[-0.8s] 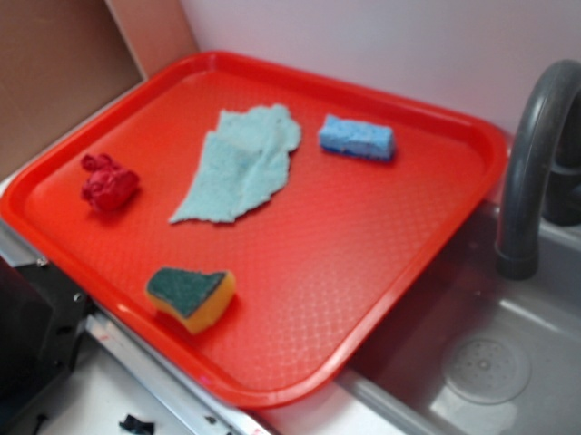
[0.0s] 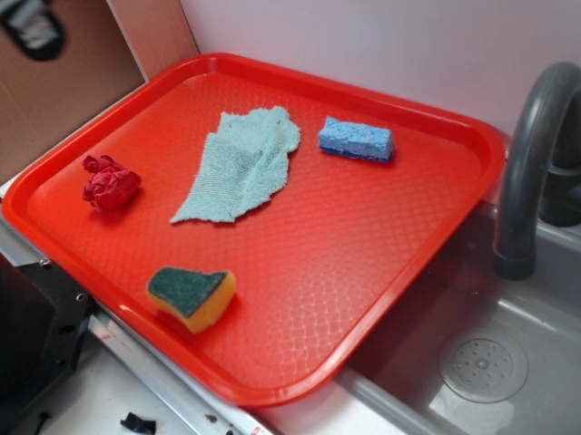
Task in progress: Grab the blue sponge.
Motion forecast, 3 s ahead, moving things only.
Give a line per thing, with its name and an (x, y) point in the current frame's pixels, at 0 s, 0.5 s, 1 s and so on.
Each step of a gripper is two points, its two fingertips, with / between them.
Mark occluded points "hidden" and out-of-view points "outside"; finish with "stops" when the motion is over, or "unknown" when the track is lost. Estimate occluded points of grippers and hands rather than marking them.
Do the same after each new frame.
blue sponge: (356, 140) (356, 140) (356, 140) (357, 140) (360, 139) (336, 142) (260, 65)
robot's right gripper: (30, 11)/(58, 36) (193, 20)/(196, 64) (312, 60)/(299, 105) (362, 109)/(346, 149) (373, 131)/(359, 166) (355, 141)/(348, 168) (258, 71)/(274, 89)

